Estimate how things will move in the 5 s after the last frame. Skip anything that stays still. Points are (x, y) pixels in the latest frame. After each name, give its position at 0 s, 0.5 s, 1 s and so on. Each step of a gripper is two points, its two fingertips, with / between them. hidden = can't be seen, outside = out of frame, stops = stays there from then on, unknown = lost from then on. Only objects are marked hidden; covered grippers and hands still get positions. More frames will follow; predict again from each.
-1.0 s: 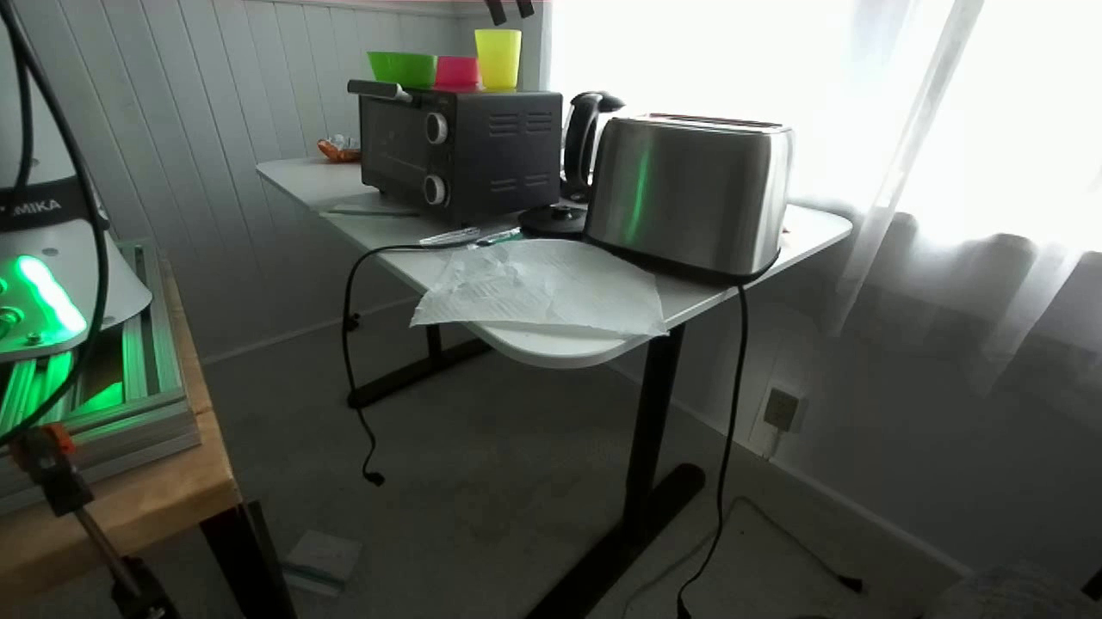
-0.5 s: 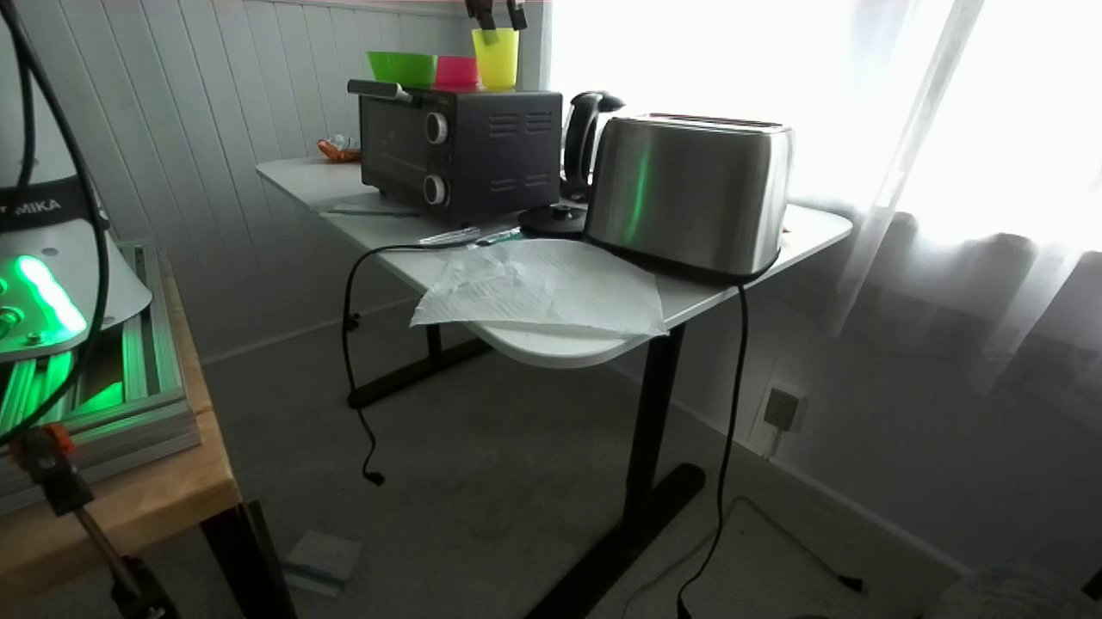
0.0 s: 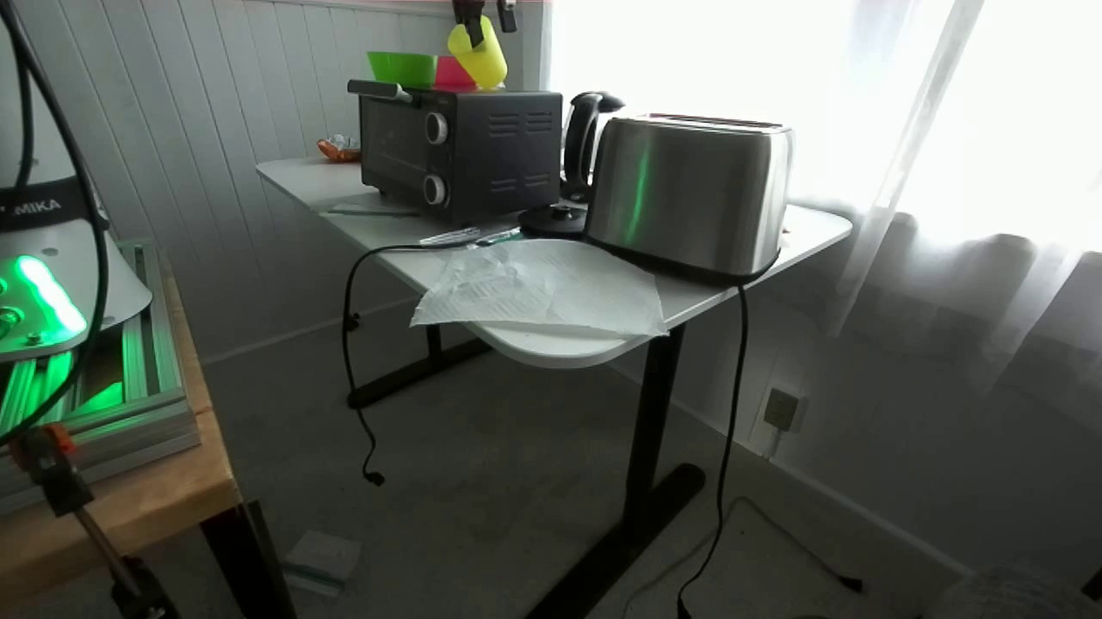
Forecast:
yellow plastic cup: (477, 53) (471, 59) (461, 62) (448, 62) (447, 62) (446, 62) (448, 62) (459, 62) (464, 62) (474, 61) (486, 47)
gripper: (509, 30)/(482, 49) (499, 26)/(470, 49) (495, 17)/(462, 41) outside/(453, 7) (470, 10)/(427, 20) (480, 35)/(433, 40) (489, 48)/(441, 52) (498, 53)/(449, 59) (497, 61)/(451, 65) (498, 64)/(463, 68) (514, 50)/(478, 48)

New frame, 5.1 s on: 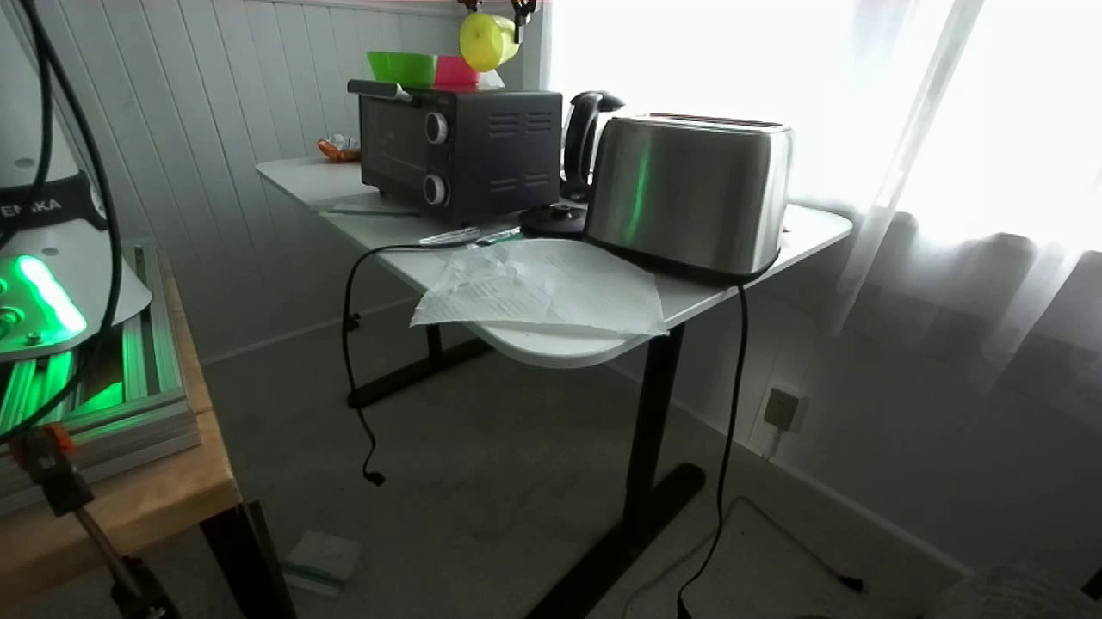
yellow plastic cup: (489, 41) (484, 28) (484, 33) (484, 38) (499, 54) (504, 61) stops
gripper: (516, 42)/(481, 37) (511, 27)/(475, 15) (500, 44)/(464, 28) (505, 39)/(471, 21) (525, 47)/(490, 32) (528, 48)/(491, 35) (529, 50)/(486, 37) (543, 26)/(489, 15) outside outside outside

